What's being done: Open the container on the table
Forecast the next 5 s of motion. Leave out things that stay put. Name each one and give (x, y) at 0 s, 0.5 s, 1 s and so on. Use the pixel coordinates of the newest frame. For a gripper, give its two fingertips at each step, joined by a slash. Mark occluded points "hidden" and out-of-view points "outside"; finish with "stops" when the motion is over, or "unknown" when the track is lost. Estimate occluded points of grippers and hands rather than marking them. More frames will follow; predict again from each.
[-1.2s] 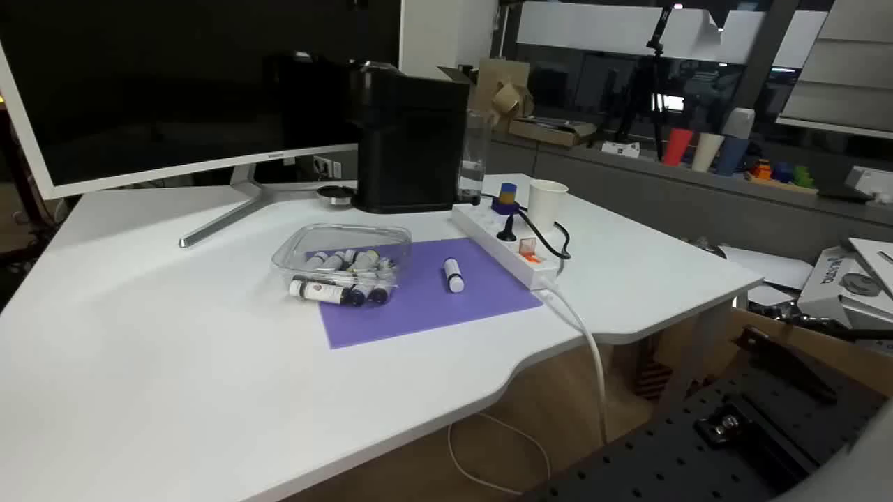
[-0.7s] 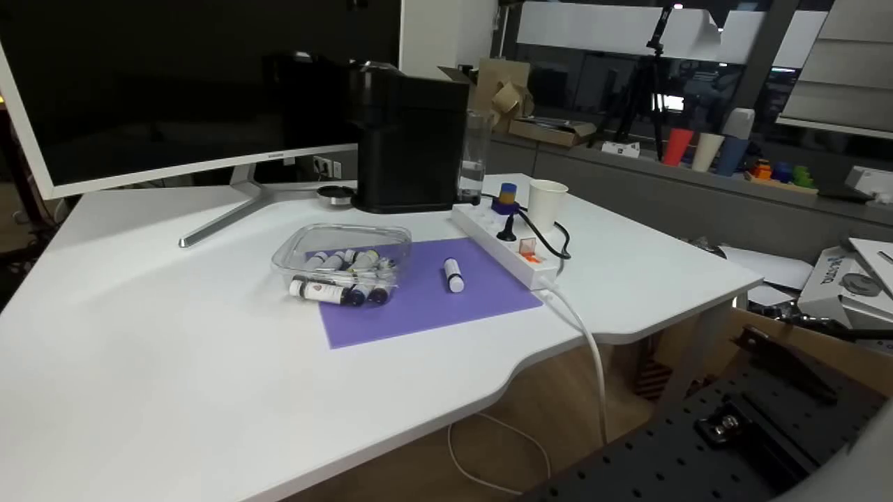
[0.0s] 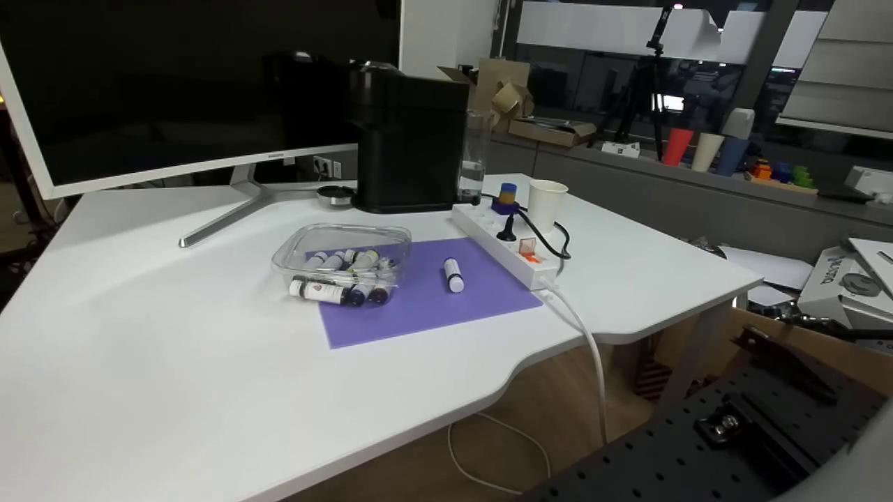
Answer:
gripper: outside/(394, 13) (473, 15)/(409, 55) (418, 86)/(363, 122) (409, 114)/(358, 151) (411, 170)/(381, 214) (416, 210)/(403, 253) (428, 199)/(423, 246) (417, 208)/(416, 259) (404, 228)/(402, 282) (402, 226)/(398, 280) (402, 222)/(396, 275)

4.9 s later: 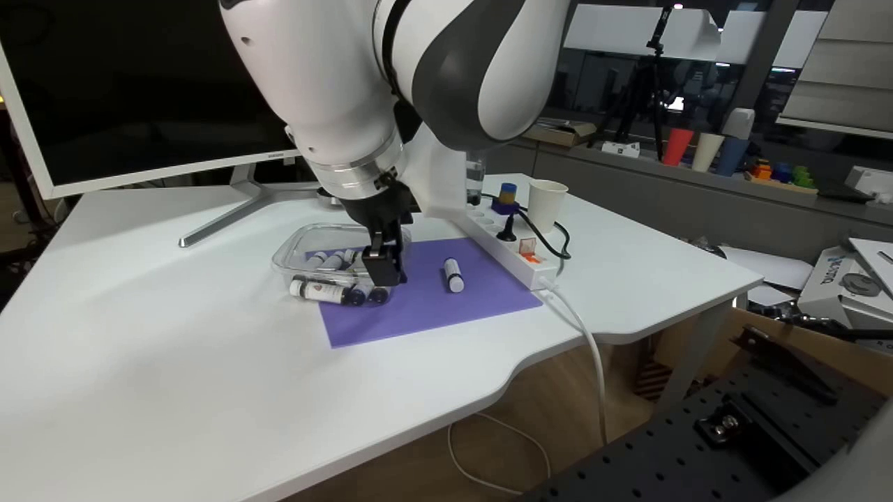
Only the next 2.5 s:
clear plastic container lid: (342, 247) (343, 246) (347, 231) (354, 202) (361, 181) (366, 214)
gripper: (402, 224)/(396, 277) (401, 215)/(394, 268) (400, 202)/(392, 254) (397, 151)/(386, 203) (411, 92)/(393, 143) (438, 74)/(411, 120)

